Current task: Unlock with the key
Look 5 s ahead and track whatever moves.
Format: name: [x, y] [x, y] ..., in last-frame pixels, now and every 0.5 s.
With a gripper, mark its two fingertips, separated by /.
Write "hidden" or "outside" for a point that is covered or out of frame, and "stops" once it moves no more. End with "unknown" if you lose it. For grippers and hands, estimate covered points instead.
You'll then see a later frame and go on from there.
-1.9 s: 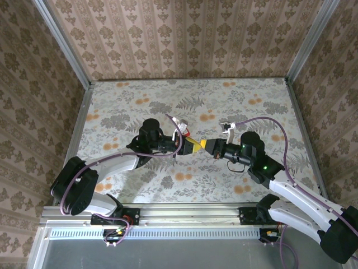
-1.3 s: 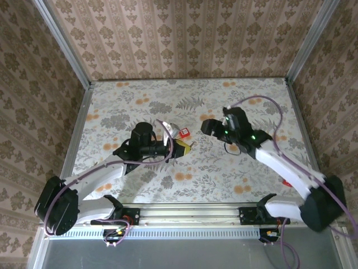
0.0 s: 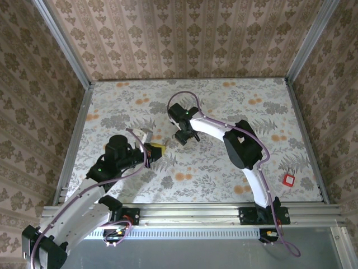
red padlock: [183, 133] [184, 132] [185, 130] [186, 129] [190, 134] [193, 132] [197, 126] [198, 123] [196, 124] stops
small metal key: [166, 145] [166, 145] [166, 145] [166, 145] [168, 145] [175, 142] [184, 137] [190, 134] stops
robot's left gripper: [164, 148]/[164, 148] [164, 148]/[164, 148] [165, 148]/[165, 148] [165, 148]/[165, 148] [165, 148]/[165, 148] [177, 144]/[177, 144] [186, 137]/[187, 137] [189, 137]/[189, 137] stops
robot's right gripper: [184, 139]/[195, 129] [182, 133]/[192, 123] [182, 131]/[191, 124] [182, 131]/[191, 124] [185, 128]/[189, 125] [200, 119]/[206, 120] [199, 117]/[203, 120] [196, 120]/[201, 124] [194, 122]/[198, 125] stops

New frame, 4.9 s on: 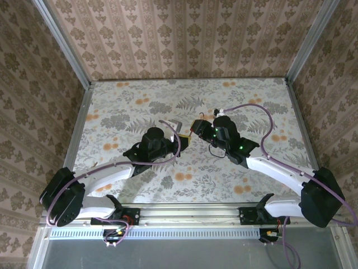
red padlock: [195, 126] [195, 125] [195, 124] [195, 125] [194, 126] [193, 129] [192, 132] [192, 135] [194, 137] [195, 139] [199, 143]
small metal key: [190, 135] [192, 136] [192, 137] [190, 137] [189, 137] [188, 138] [188, 140] [188, 141] [189, 143] [190, 145] [192, 150]
robot's left gripper: [190, 138]/[190, 138] [192, 139]/[192, 139] [191, 139]/[191, 139] [189, 140]/[189, 140] [188, 139]/[188, 139] [188, 139]/[188, 139] [187, 141]/[187, 141] [188, 141]/[188, 141] [190, 144]/[190, 144] [191, 145]/[191, 145] [193, 149]/[193, 149]
robot's right gripper: [193, 124]/[198, 127] [191, 121]/[196, 124] [191, 122]/[196, 124] [191, 122]/[196, 125] [191, 125]/[196, 127] [190, 126]/[195, 128] [189, 129]/[194, 131] [188, 132]/[193, 135] [190, 135]/[195, 138] [192, 137]/[197, 140] [194, 140]/[199, 144]

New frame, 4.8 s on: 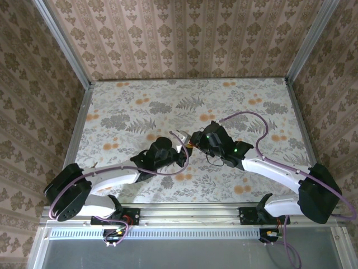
red padlock: [196, 140] [201, 144] [202, 145] stops
small metal key: [191, 146] [195, 151] [195, 154] [195, 156] [195, 157] [195, 158] [196, 157] hidden hidden hidden hidden
robot's left gripper: [192, 147]/[192, 147] [194, 150]/[195, 152] [192, 153]/[198, 161] [185, 154]/[193, 167] [186, 147]/[198, 158] [190, 148]/[202, 164] [193, 146]/[203, 163] [195, 144]/[204, 157] [196, 144]/[204, 155] [195, 144]/[202, 153] [196, 145]/[201, 152]
robot's right gripper: [193, 138]/[198, 142] [195, 141]/[200, 145] [198, 142]/[203, 147] [198, 143]/[202, 147] [198, 145]/[203, 149] [199, 146]/[204, 150] [199, 146]/[204, 150] stops

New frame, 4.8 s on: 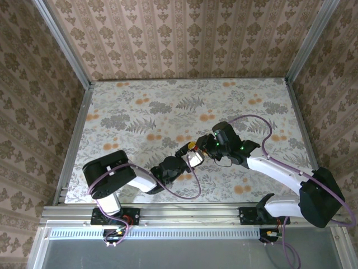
robot's left gripper: [196, 144]/[202, 153] [196, 145]/[201, 151] [197, 147]/[201, 153] [198, 151]/[202, 158] [198, 152]/[201, 158] [195, 153]/[201, 161] [197, 150]/[204, 161] [195, 152]/[201, 161] [195, 152]/[200, 159] [195, 153]/[200, 159] [191, 154]/[196, 160]
robot's right gripper: [197, 144]/[202, 149] [197, 144]/[201, 148] [196, 144]/[202, 149] [197, 142]/[205, 149] [198, 144]/[204, 150] [197, 147]/[202, 152] [197, 148]/[201, 153] [197, 148]/[201, 153] [197, 147]/[201, 152] [197, 146]/[202, 154] [202, 145]/[209, 151]

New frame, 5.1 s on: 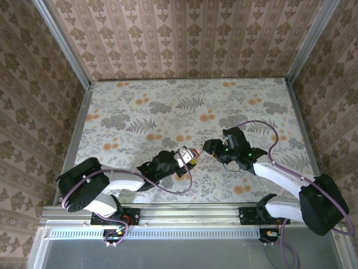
red padlock: [196, 153] [196, 156] [196, 156] [196, 156] [196, 157] [196, 156] [196, 157] [198, 158] [206, 160] [213, 161] [213, 161]
robot's left gripper: [191, 153]/[195, 159] [191, 156]/[195, 162] [191, 156]/[195, 162] [191, 156]/[195, 162] [191, 157]/[195, 163] [191, 157]/[195, 163] [191, 157]/[195, 163] [188, 154]/[196, 165] [178, 140]/[190, 154] [162, 139]/[176, 152] [163, 143]/[176, 155]
robot's right gripper: [204, 147]/[210, 152] [203, 149]/[207, 151] [203, 149]/[205, 150] [202, 150]/[205, 152] [202, 151]/[204, 152] [206, 151]/[206, 151] [208, 150]/[208, 150] [209, 149]/[210, 150] [210, 145]/[210, 145] [216, 145]/[216, 145] [222, 150]/[222, 150]

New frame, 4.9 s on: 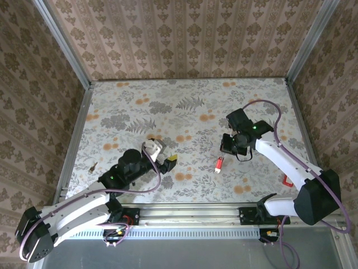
red padlock: [219, 163] [188, 157] [159, 156] [161, 167] [166, 170] [169, 170] [170, 171] [171, 172] [173, 172] [175, 172] [174, 168]
small metal key: [217, 170] [185, 166] [156, 166] [158, 176] [163, 179] hidden hidden hidden hidden hidden hidden
robot's left gripper: [162, 142]/[176, 155] [156, 141]/[172, 153] [135, 136]/[154, 146] [137, 138]/[157, 148] [149, 141]/[168, 153] [158, 157]/[172, 167] [159, 169]/[170, 178] [164, 169]/[172, 176] [166, 170]/[170, 174] [166, 170]/[170, 174] [171, 168]/[182, 177]
robot's right gripper: [224, 150]/[224, 150] [195, 142]/[196, 142] [165, 144]/[165, 144] [167, 154]/[167, 154] [176, 159]/[176, 159] [178, 159]/[178, 159] [179, 160]/[179, 160] [179, 160]/[179, 160] [180, 157]/[180, 157] [183, 159]/[183, 159] [185, 160]/[186, 160]

